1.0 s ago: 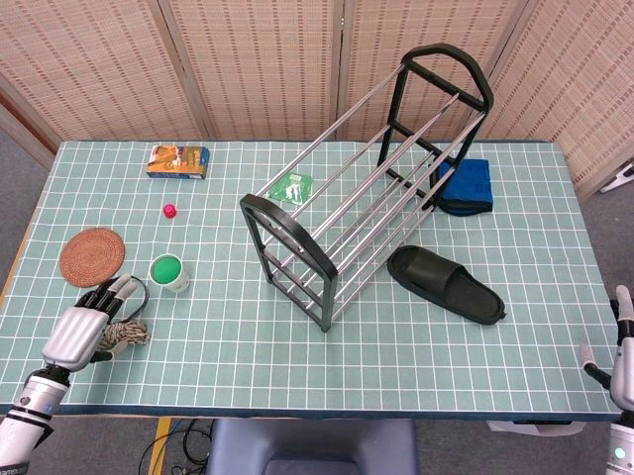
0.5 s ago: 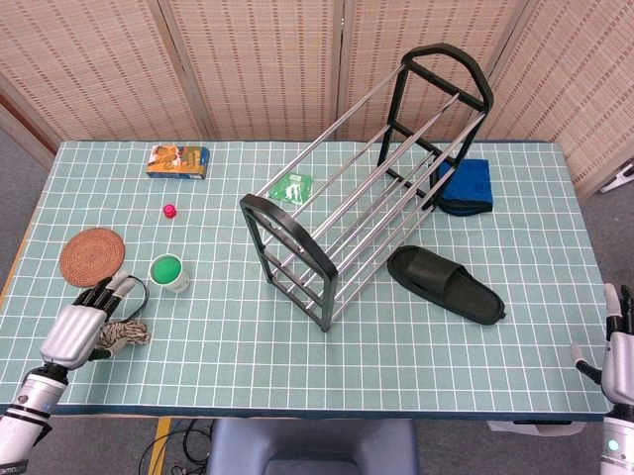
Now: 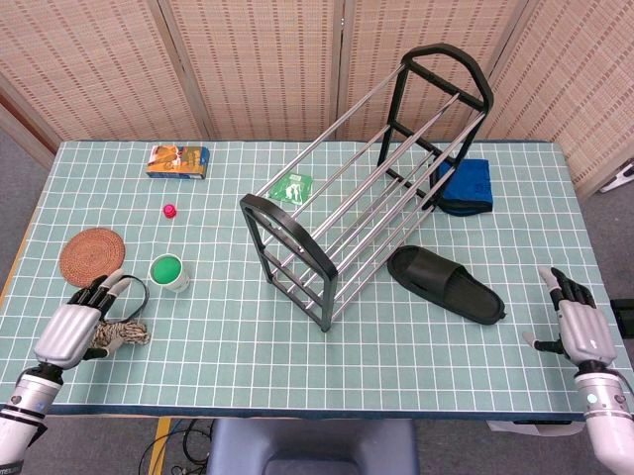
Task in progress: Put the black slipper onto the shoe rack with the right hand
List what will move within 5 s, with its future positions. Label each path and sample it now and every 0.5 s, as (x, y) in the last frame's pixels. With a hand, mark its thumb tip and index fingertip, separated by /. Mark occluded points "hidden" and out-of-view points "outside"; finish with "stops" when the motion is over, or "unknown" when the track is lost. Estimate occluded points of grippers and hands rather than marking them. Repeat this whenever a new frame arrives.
black slipper: (446, 285) (446, 285) (446, 285) (446, 285) (446, 285) (445, 285) (445, 284) (448, 281) (451, 277) (439, 261) (426, 249)
left robot hand: (121, 339)/(130, 280) (119, 337)/(127, 279) (117, 337)/(122, 278) (115, 338)/(120, 277) (114, 338)/(119, 277) (115, 338)/(119, 277) (115, 338)/(121, 277) (116, 336)/(123, 278) (117, 336)/(124, 277) (114, 337)/(120, 277) (108, 338)/(111, 276)
right robot hand: (525, 333)/(542, 269) (498, 323)/(512, 262) (479, 320)/(489, 262) (470, 321)/(480, 264) (466, 321)/(473, 267) (463, 320)/(469, 270) (464, 318)/(470, 271) (468, 316)/(475, 269) (471, 314)/(478, 265) (457, 298)/(465, 250) (444, 285)/(453, 238)

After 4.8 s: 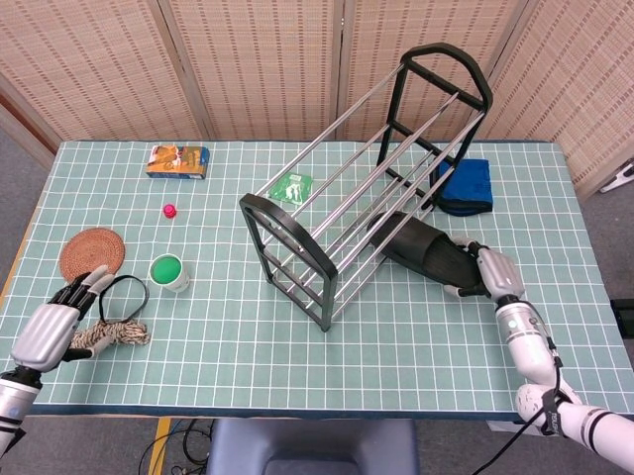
black slipper: (427, 251) (425, 246) (425, 236) (416, 221) (408, 212) (403, 211) (399, 212) stops
left robot hand: (110, 337)/(114, 276) (104, 338)/(106, 276) (97, 339)/(98, 276) (91, 337)/(90, 274) (83, 335)/(77, 272) (78, 335)/(70, 271) (75, 335)/(67, 271) (74, 335)/(65, 270) (75, 336)/(66, 271) (84, 336)/(79, 273) (106, 336)/(109, 276)
right robot hand: (445, 287)/(453, 239) (444, 283)/(453, 236) (441, 272)/(454, 228) (432, 258)/(445, 213) (424, 248)/(436, 203) (418, 245)/(429, 201) (414, 245)/(423, 204) (414, 249)/(422, 203) (419, 256)/(430, 198) (460, 281)/(475, 220) (529, 318)/(553, 255)

